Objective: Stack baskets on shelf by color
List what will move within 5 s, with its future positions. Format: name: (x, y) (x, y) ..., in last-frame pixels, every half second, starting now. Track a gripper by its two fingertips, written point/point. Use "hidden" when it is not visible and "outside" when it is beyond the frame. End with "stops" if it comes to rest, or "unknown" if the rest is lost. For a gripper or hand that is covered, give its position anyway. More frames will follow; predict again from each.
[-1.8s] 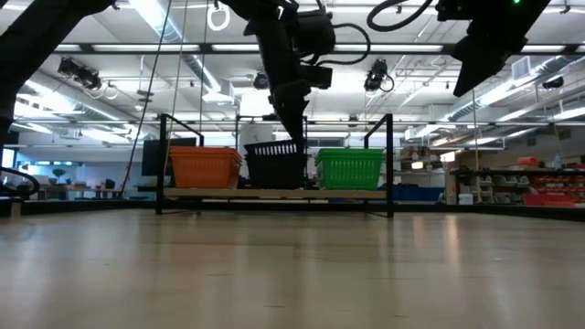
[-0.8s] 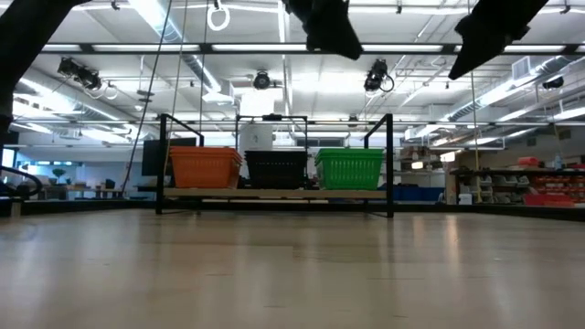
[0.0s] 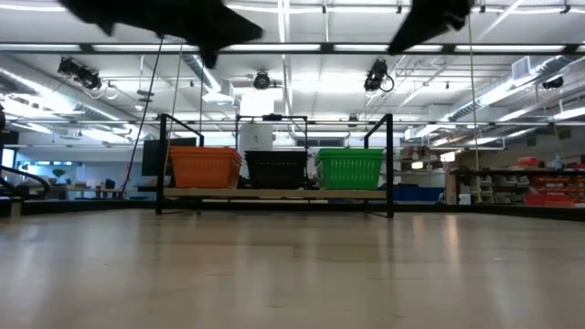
robot's left gripper: (265, 35)/(265, 35) (202, 26)/(202, 26) (197, 39)/(197, 38) (198, 44)/(198, 44) (179, 73)/(179, 73) (177, 96)/(177, 95) (172, 91)/(172, 90) (171, 94)/(171, 93) (172, 98)/(171, 98) (170, 109)/(170, 108) (170, 109)/(170, 108)
robot's right gripper: (394, 55)/(394, 56) (382, 51)/(382, 51) (401, 47)/(401, 47) (401, 66)/(401, 67) (418, 77)/(418, 77) (418, 93)/(418, 93) (427, 86)/(427, 86) (438, 86)/(438, 86) (438, 76)/(437, 77) (439, 89)/(438, 89) (439, 89)/(438, 89)

